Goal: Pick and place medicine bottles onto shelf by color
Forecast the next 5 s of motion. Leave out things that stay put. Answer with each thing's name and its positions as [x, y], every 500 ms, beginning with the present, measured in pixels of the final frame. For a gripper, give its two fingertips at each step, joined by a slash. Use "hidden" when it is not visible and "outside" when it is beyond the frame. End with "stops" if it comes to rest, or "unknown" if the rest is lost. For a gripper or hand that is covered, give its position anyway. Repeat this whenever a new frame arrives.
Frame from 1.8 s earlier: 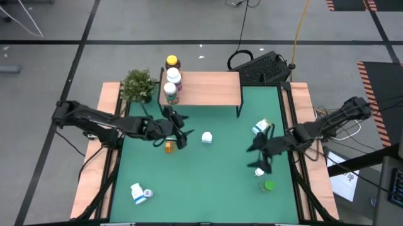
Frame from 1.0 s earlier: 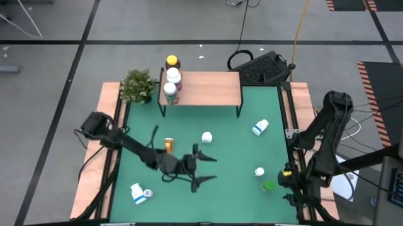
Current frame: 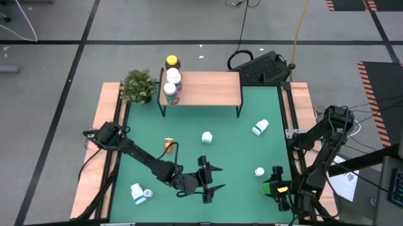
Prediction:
green-capped clear bottle: [266, 188] [255, 189] [239, 178] [235, 176] [236, 174] [236, 171] [237, 168] [237, 167] [237, 168] [234, 160] [221, 127]
robot's left gripper: [223, 169]/[226, 184] [224, 168]/[226, 183] [229, 174]/[231, 188] [232, 171]/[234, 184] [233, 176]/[233, 187] [234, 178]/[234, 189] [238, 163]/[239, 174] [238, 162]/[240, 173] [238, 163]/[239, 174] [236, 161]/[239, 177] [203, 142]/[212, 156]
robot's right gripper: [265, 193]/[264, 183] [253, 194]/[250, 183] [237, 183]/[235, 173] [233, 182]/[231, 172] [234, 185]/[231, 172] [251, 188]/[245, 172] [251, 177]/[248, 160] [236, 174]/[234, 157] [239, 174]/[237, 163] [235, 169]/[233, 158] [224, 137]/[224, 126]

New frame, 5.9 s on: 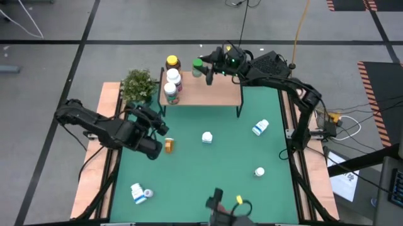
robot's left gripper: [153, 101]/[162, 107] [150, 93]/[159, 98] [146, 83]/[155, 88] [145, 82]/[154, 86] [146, 83]/[155, 88] [150, 87]/[159, 92] [159, 99]/[168, 105] [176, 119]/[183, 126] [171, 150]/[177, 158] [136, 189]/[144, 194] [134, 196]/[144, 202]
robot's right gripper: [195, 66]/[198, 60] [191, 68]/[193, 61] [191, 71]/[193, 64] [192, 69]/[195, 60] [205, 88]/[206, 77] [219, 117]/[220, 106] [223, 143]/[223, 132] [227, 151]/[229, 140] [223, 170]/[223, 158] [213, 178]/[213, 167] [212, 179]/[210, 168]

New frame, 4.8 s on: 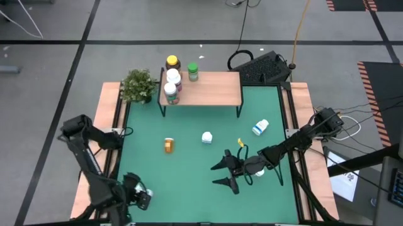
white bottle with blue label: [138, 194] [138, 194] [138, 194] [138, 194] [138, 193] [137, 191] hidden hidden [144, 192] hidden [145, 186]
robot's left gripper: [137, 192]/[145, 195] [130, 196]/[140, 205] [132, 193]/[143, 203] [134, 189]/[143, 200] [134, 189]/[142, 202] [131, 188]/[141, 202] [128, 196]/[143, 204] [131, 194]/[148, 196] [123, 189]/[140, 192] [128, 185]/[144, 188] [132, 186]/[141, 188]

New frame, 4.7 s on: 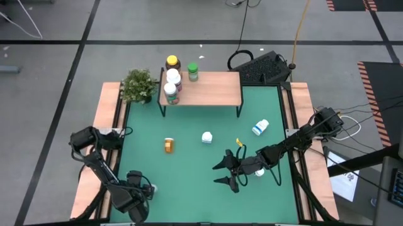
white bottle with blue label: hidden [145, 186] [173, 165] [203, 154] [207, 153] [207, 156] [208, 150] [209, 145] [210, 149] [214, 160] [215, 163]
robot's left gripper: [129, 184]/[142, 187] [133, 181]/[142, 184] [169, 159]/[176, 166] [202, 147]/[208, 156] [205, 147]/[211, 156] [205, 149]/[210, 158] [207, 143]/[213, 152] [206, 139]/[213, 148] [204, 144]/[212, 157] [208, 150]/[212, 165] [218, 154]/[219, 169]
robot's right gripper: [214, 180]/[213, 169] [212, 181]/[210, 169] [210, 177]/[208, 164] [206, 165]/[207, 152] [207, 160]/[209, 148] [208, 160]/[210, 148] [207, 156]/[209, 145] [206, 150]/[209, 142] [207, 153]/[209, 144] [215, 166]/[214, 157] [216, 168]/[215, 159]

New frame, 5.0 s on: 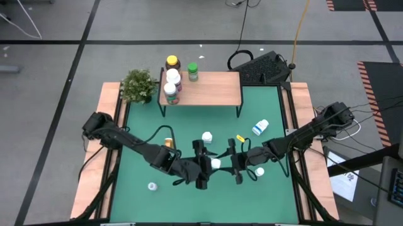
white bottle with blue label: [215, 163] [215, 164] [215, 163] [203, 127] [194, 86] [193, 83] stops
robot's left gripper: [218, 154]/[219, 169] [218, 160]/[218, 169] [217, 158]/[217, 167] [207, 123]/[209, 131] [194, 77]/[197, 84] [197, 79]/[198, 86] [195, 77]/[197, 84] [195, 77]/[197, 84] [195, 76]/[198, 85] [195, 73]/[197, 84] [201, 86]/[202, 97]
robot's right gripper: [216, 168]/[215, 159] [216, 168]/[215, 159] [216, 167]/[215, 158] [222, 158]/[222, 143] [232, 135]/[238, 122] [243, 123]/[249, 108] [248, 118]/[255, 104] stops

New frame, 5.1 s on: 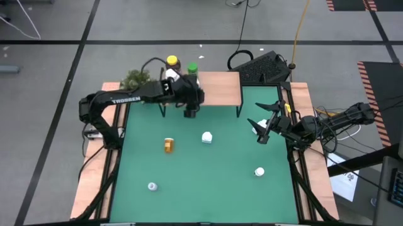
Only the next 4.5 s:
robot's left gripper: [202, 91]/[202, 100] [199, 96]/[198, 99] [197, 90]/[197, 93] [199, 87]/[199, 90] [199, 86]/[199, 89] [204, 94]/[205, 98] [207, 120]/[207, 130] [207, 127]/[207, 140] [209, 131]/[208, 143] [208, 130]/[207, 140]
robot's right gripper: [248, 118]/[256, 104] [249, 118]/[256, 104] [248, 118]/[256, 104] [248, 118]/[256, 104] [248, 118]/[256, 104] [248, 112]/[257, 100] [236, 125]/[241, 112] stops

